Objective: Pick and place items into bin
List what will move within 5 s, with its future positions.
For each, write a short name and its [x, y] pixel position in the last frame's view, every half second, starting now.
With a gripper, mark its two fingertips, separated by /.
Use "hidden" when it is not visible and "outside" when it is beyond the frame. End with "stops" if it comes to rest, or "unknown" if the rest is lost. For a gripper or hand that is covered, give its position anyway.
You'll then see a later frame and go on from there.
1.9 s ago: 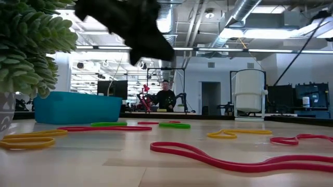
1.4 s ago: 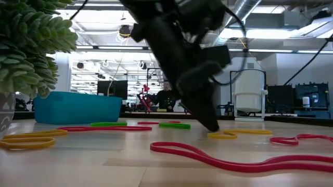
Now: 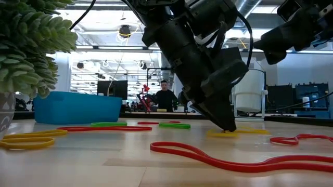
yellow rubber band: [238, 133] [230, 127] [193, 94] [126, 48] [107, 62] [88, 75] [73, 86] hidden hidden hidden hidden
robot's left gripper: [228, 130]/[232, 131] [223, 143]/[223, 143] [184, 76]/[184, 76] [114, 42]/[114, 42] [69, 77]/[69, 77] [66, 99]/[66, 100] [76, 58]/[78, 62] [72, 37]/[72, 37] [70, 70]/[69, 68] [73, 76]/[70, 74] [53, 103]/[46, 100]
robot's right gripper: [261, 37]/[254, 44] [257, 37]/[251, 43] [254, 39]/[249, 45] [255, 40]/[249, 46] [254, 44]/[248, 50] [253, 41]/[247, 47] [243, 35]/[240, 41] [236, 68]/[234, 72] [227, 88]/[228, 89] [219, 67]/[218, 70] [219, 59]/[218, 65]

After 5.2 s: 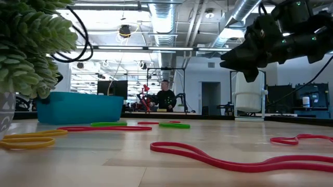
yellow rubber band: [31, 139] [31, 139] [31, 139] [31, 139] [31, 139] [31, 139] [31, 139] hidden hidden [77, 23] [85, 23]
robot's left gripper: [45, 108]/[36, 106] [4, 109]/outside [1, 89]/outside outside outside outside outside outside [10, 34]/[10, 34] [63, 17]/[63, 17] [87, 21]/[87, 21]
robot's right gripper: [220, 59]/[219, 65] [217, 58]/[219, 65] [175, 65]/[179, 72] [141, 19]/[145, 30] [143, 4]/[148, 17] [142, 5]/[147, 18] [142, 14]/[148, 26] [142, 13]/[148, 26] [139, 9]/[145, 22] [139, 11]/[144, 25] [139, 17]/[144, 29]

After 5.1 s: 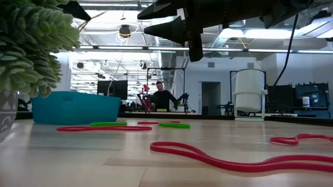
yellow rubber band: [87, 23] [85, 73] hidden hidden hidden hidden hidden hidden hidden hidden hidden
red rubber band: [159, 123] [159, 123] [159, 123] [159, 123] [159, 123] [159, 123] [158, 122] [158, 122] [142, 110] [115, 74] [120, 65]
robot's left gripper: [90, 22]/[90, 22] [90, 69]/[90, 69] [85, 91]/[85, 91] [82, 98]/[85, 97] [98, 76]/[103, 74] [102, 75]/[106, 73] [102, 76]/[106, 74] [102, 76]/[106, 75] [102, 77]/[106, 75] [99, 73]/[104, 72] [84, 59]/[90, 59]
robot's right gripper: [138, 18]/[144, 30] [137, 21]/[142, 31] [132, 34]/[135, 41] [139, 66]/[142, 71] [155, 93]/[156, 95] [155, 110]/[156, 111] [150, 124]/[152, 125] [149, 133]/[150, 132] [140, 115]/[140, 115] [111, 40]/[111, 40] [118, 40]/[118, 40]

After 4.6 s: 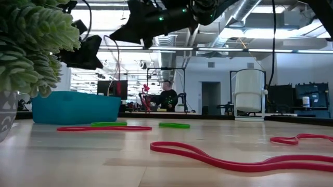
red rubber band: [113, 65] [121, 64] [108, 82] hidden hidden hidden hidden hidden hidden hidden hidden
robot's left gripper: [96, 70]/[102, 69] [83, 55]/[88, 55] [90, 46]/[94, 45] [83, 52]/[87, 52] [83, 56]/[88, 56] [106, 55]/[107, 51] [143, 66]/[142, 62] [143, 114]/[138, 113] [143, 125]/[139, 126] [142, 135]/[138, 137] [136, 93]/[136, 93]
robot's right gripper: [111, 37]/[111, 37] [120, 40]/[120, 40] [103, 55]/[103, 55] [95, 87]/[95, 87] [98, 79]/[102, 80] [141, 5]/[141, 9] [182, 23]/[180, 28] [194, 46]/[194, 51] [198, 51]/[198, 56] [193, 46]/[194, 51] [195, 45]/[195, 50]

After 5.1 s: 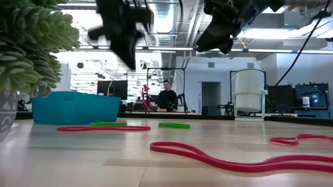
red rubber band: [104, 128] [104, 128] [104, 128] [104, 128] [103, 126] [100, 115] [88, 101] [77, 86] [77, 86] [100, 75] hidden
robot's left gripper: [133, 76]/[133, 76] [138, 93]/[137, 93] [136, 122]/[132, 124] [133, 134]/[127, 137] [114, 136]/[114, 136] [121, 100]/[121, 100] [85, 57]/[85, 57] [78, 67]/[78, 67] [83, 73]/[83, 73] [93, 52]/[93, 52] [80, 80]/[80, 80]
robot's right gripper: [196, 45]/[196, 50] [199, 45]/[198, 50] [199, 47]/[199, 52] [199, 47]/[199, 52] [199, 47]/[199, 52] [202, 50]/[201, 54] [204, 53]/[203, 57] [203, 54]/[203, 58] [201, 52]/[201, 56] stops

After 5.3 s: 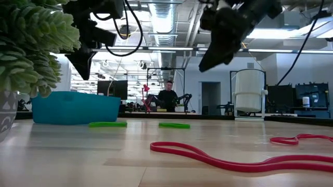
red rubber band: [302, 139] [302, 139] [302, 139] [303, 139] [305, 139] [306, 139] [306, 139] [306, 139] [306, 139] [241, 83] [130, 47]
robot's left gripper: [85, 81]/[85, 81] [85, 78]/[82, 80] [89, 72]/[87, 75] [98, 72]/[97, 74] [98, 72]/[98, 73] [98, 71]/[98, 72] [100, 71]/[99, 72] [100, 71]/[99, 72] [100, 71]/[99, 72] [98, 67]/[97, 69] [83, 36]/[87, 37]
robot's right gripper: [199, 67]/[199, 70] [210, 75]/[210, 78] [274, 59]/[271, 65] [302, 74]/[297, 80] outside [320, 138]/[310, 136] [307, 137]/[299, 135] [293, 138]/[286, 135] [291, 141]/[288, 140] [228, 60]/[228, 60] [140, 26]/[140, 26]

